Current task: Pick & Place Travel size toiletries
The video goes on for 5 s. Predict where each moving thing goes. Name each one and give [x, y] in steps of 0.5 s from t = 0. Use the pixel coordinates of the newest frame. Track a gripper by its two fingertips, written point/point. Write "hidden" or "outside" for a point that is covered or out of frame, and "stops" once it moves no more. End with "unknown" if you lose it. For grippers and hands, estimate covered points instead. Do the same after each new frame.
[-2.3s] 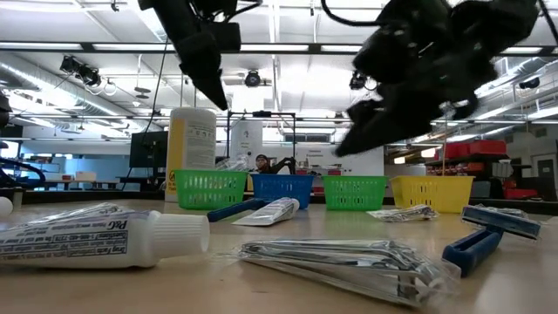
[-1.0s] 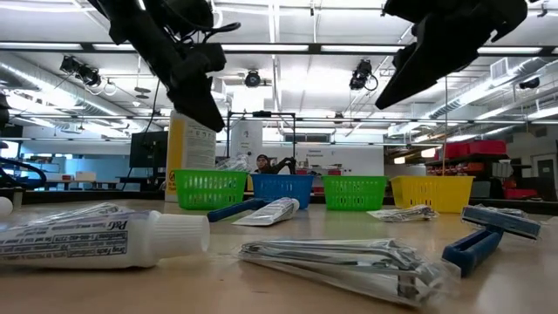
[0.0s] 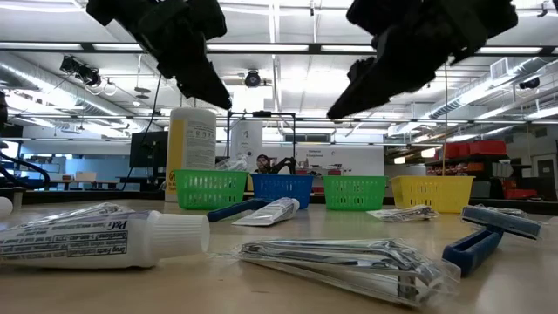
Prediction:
robot's left gripper: [230, 107]/[228, 98] [231, 110]/[230, 102] [234, 107]/[233, 99] [235, 106]/[234, 99] [214, 100]/[216, 85] [71, 90]/[79, 69] outside outside outside outside outside
robot's right gripper: [341, 111]/[329, 118] [378, 170]/[365, 169] [298, 161]/[284, 158] [293, 176]/[279, 174] [296, 168]/[285, 166] [292, 175]/[286, 163] [284, 168]/[281, 156] [265, 137]/[264, 129] [266, 138]/[266, 131] [266, 139]/[266, 133] [270, 146]/[269, 140]

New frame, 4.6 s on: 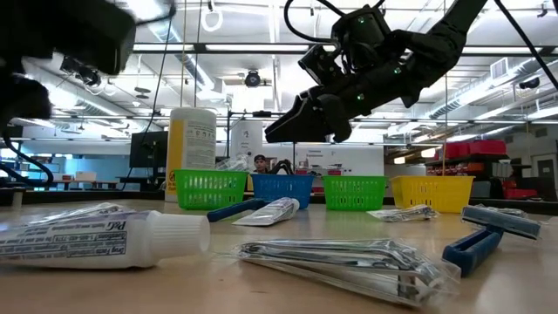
white toothpaste tube: hidden hidden hidden hidden hidden hidden hidden [259, 134] [264, 148] [271, 165] hidden
robot's left gripper: outside outside outside outside outside [61, 213]/[32, 221] [190, 136]/[184, 137] [261, 132]/[267, 133] [285, 158]/[289, 159] [278, 167]/[284, 168] [279, 171]/[287, 169]
robot's right gripper: [266, 139]/[266, 133] [270, 146]/[269, 141] [274, 151]/[272, 148] [274, 150]/[271, 147] [274, 150]/[271, 147] [287, 152]/[280, 149] [342, 172]/[331, 169] [367, 185]/[358, 185] [362, 180]/[353, 181] [350, 171]/[342, 174] [347, 168]/[340, 172]

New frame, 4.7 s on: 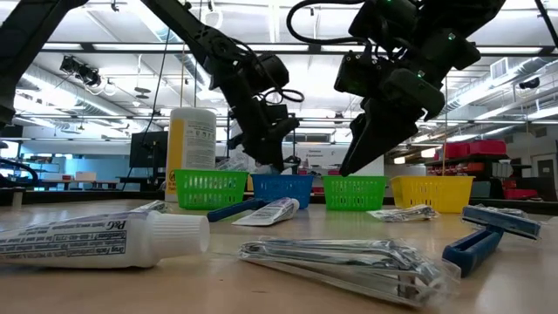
plastic-wrapped nail clipper: [405, 214] [405, 214] [405, 214] [405, 214] [405, 214] [405, 214] [399, 210] [393, 206] [387, 202] [344, 161] [341, 163]
robot's left gripper: [276, 170]/[283, 170] [278, 171]/[289, 169] [265, 151]/[276, 149] [235, 83]/[241, 80] [214, 109]/[216, 106] [162, 160]/[170, 151] [172, 158]/[183, 149] [178, 155]/[188, 148] [181, 151]/[192, 144] [191, 117]/[202, 109] [191, 118]/[202, 110]
robot's right gripper: [349, 170]/[342, 174] [347, 168]/[340, 172] [329, 153]/[324, 159] [314, 125]/[308, 139] [310, 106]/[302, 124] [311, 122]/[305, 132] [418, 205]/[397, 202] [426, 225]/[407, 220] [405, 217]/[398, 215] [336, 153]/[334, 149] [345, 167]/[346, 165]

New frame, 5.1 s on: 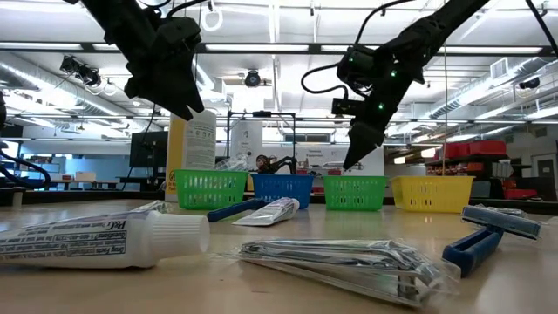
plastic-wrapped nail clipper: [343, 166] [346, 194] [347, 200] stops
blue disposable razor: [487, 238] [487, 238] [487, 238] [487, 238] [487, 238] [487, 239] [484, 240] [479, 236] [469, 219] [448, 190] [427, 161]
robot's left gripper: [191, 118]/[202, 110] [191, 118]/[202, 110] [191, 118]/[202, 110] [192, 117]/[203, 109] [198, 113]/[210, 104] [199, 114]/[210, 106] [201, 123]/[212, 116] [208, 124]/[219, 118] [207, 126]/[217, 118] [223, 114]/[232, 103] [234, 103]/[242, 92]
robot's right gripper: [346, 168]/[346, 166] [350, 171]/[351, 169] [332, 159]/[329, 157] [374, 126]/[355, 139] [461, 180]/[408, 188] [484, 254]/[419, 245] [474, 272]/[434, 260] [456, 265]/[442, 261] [420, 159]/[411, 160] [396, 119]/[395, 118] [404, 156]/[406, 156]

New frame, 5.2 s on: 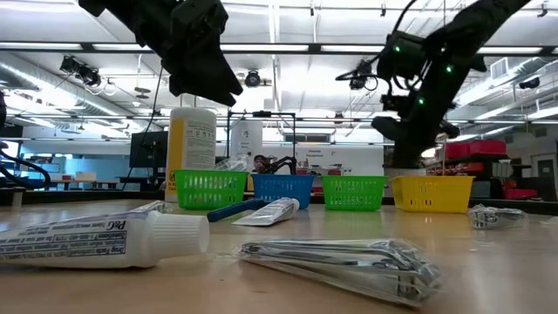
blue disposable razor: [418, 149] [426, 178] [432, 202] stops
robot's left gripper: [235, 103]/[241, 92] [235, 102]/[241, 93] [235, 103]/[242, 93] [234, 103]/[241, 91] [231, 106]/[240, 90] [180, 135]/[194, 119] [171, 133]/[185, 118] [178, 131]/[191, 119] [190, 129]/[202, 121] [197, 134]/[210, 128] [198, 134]/[211, 128]
robot's right gripper: [397, 167]/[400, 167] [417, 187]/[420, 187] [408, 187]/[417, 186] [369, 138]/[377, 140] [337, 97]/[337, 101] [330, 101]/[329, 106] [322, 116]/[319, 122] [495, 147]/[463, 158] outside/[543, 191] outside outside

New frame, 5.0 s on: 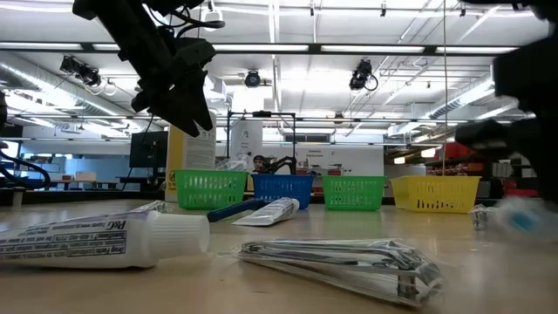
plastic-wrapped toothbrush: [542, 223] [391, 146] [311, 137] [305, 145] [287, 130] [282, 129] [281, 133] [276, 135] [252, 140] [228, 144] [210, 151]
robot's left gripper: [198, 134]/[211, 128] [242, 97]/[253, 75] [271, 116]/[282, 87] [291, 139]/[302, 111] [286, 144]/[297, 118] [287, 139]/[291, 129] [284, 143]/[287, 136] [283, 144]/[286, 137] [280, 153]/[283, 149] [240, 134]/[244, 131] [208, 159]/[213, 158]
robot's right gripper: outside [376, 117]/[371, 114] [309, 140]/[307, 137] [318, 154]/[315, 150] [296, 132]/[294, 128] [291, 133]/[289, 130] [290, 136]/[288, 133] [289, 138]/[288, 135] [293, 144]/[291, 134] [310, 151]/[309, 140] [303, 160]/[303, 154]

